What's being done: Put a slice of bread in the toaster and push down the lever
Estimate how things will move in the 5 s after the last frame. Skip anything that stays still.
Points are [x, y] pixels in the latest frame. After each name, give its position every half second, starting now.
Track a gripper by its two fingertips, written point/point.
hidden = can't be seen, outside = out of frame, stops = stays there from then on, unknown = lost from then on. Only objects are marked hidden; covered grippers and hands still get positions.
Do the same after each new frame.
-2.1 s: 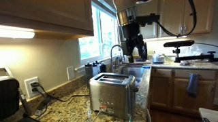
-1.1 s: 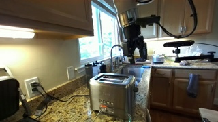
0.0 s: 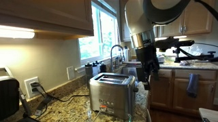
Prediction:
gripper: [156, 80]/[148, 89] [149, 87]/[139, 96] [148, 87]/[139, 96] [146, 87]/[137, 96] [139, 89]/[130, 100] [132, 95]/[123, 109] [129, 105]/[120, 121] [127, 111]/outside [127, 112]/outside [126, 119]/outside outside

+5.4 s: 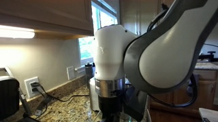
slice of bread: hidden hidden hidden hidden hidden [110, 118] [111, 104] [112, 85] [112, 76] [115, 77] [113, 79]
gripper: outside outside outside outside outside [106, 116]/[104, 118] [107, 98]/[106, 100] [108, 81]/[106, 82] [108, 71]/[107, 72] [111, 72]/[110, 73] [109, 75]/[108, 76]

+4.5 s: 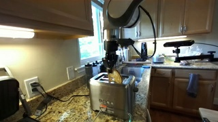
gripper: [111, 73]/[110, 73] [108, 76]/[107, 76] [108, 78]/[105, 80] [113, 75]/[107, 80] [119, 67]/[113, 70] [121, 63]/[116, 65] [121, 63]/[116, 65] [123, 60]/[118, 62] [129, 55]/[124, 57] [134, 57]/[129, 60] [136, 61]/[130, 64]

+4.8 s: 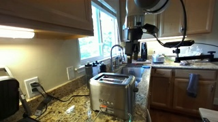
black toaster lever: [136, 90] [136, 90] [136, 90] [136, 90] [136, 90] [136, 90] [136, 90] [136, 90] [136, 90] [136, 91] [136, 95]
gripper: [135, 60]/[130, 63] [136, 61]/[131, 64] [136, 62]/[131, 65] [139, 66]/[134, 69] [145, 68]/[141, 72] [143, 76]/[141, 78] [141, 82]/[140, 82] [140, 87]/[139, 87] [138, 89]/[137, 90] [136, 90]/[136, 90] [136, 93]/[136, 94]

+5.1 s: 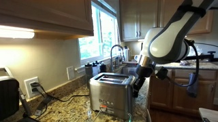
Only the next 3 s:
gripper: [136, 94]/[136, 94] [136, 98]/[136, 98] [136, 98]/[136, 98] [136, 97]/[136, 97] [138, 93]/[138, 93] [137, 79]/[136, 80] [141, 63]/[139, 64]

